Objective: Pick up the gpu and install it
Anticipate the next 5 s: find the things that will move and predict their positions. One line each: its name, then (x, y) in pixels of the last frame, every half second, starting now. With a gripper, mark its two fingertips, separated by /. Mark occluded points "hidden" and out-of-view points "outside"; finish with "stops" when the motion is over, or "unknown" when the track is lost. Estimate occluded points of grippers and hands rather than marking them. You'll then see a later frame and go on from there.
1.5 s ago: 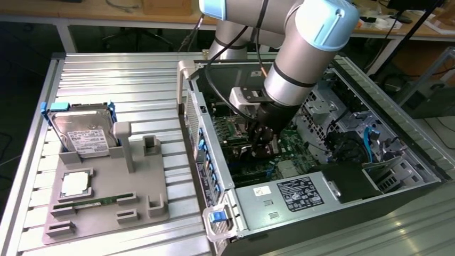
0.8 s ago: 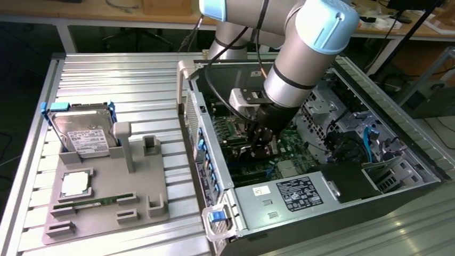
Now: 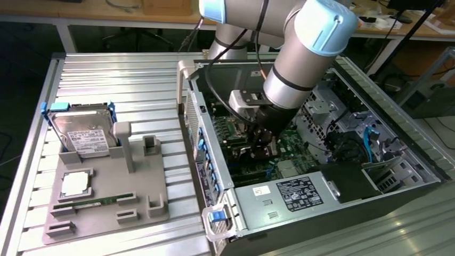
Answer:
gripper: (245, 152)/(247, 158) (244, 154)/(246, 160) (244, 153)/(246, 161) (244, 147)/(249, 163) (246, 141)/(252, 157) (249, 134)/(253, 145) (254, 139)/(254, 140) (245, 137)/(245, 138) (237, 137)/(237, 138) (225, 139)/(225, 139) (221, 139)/(221, 139)

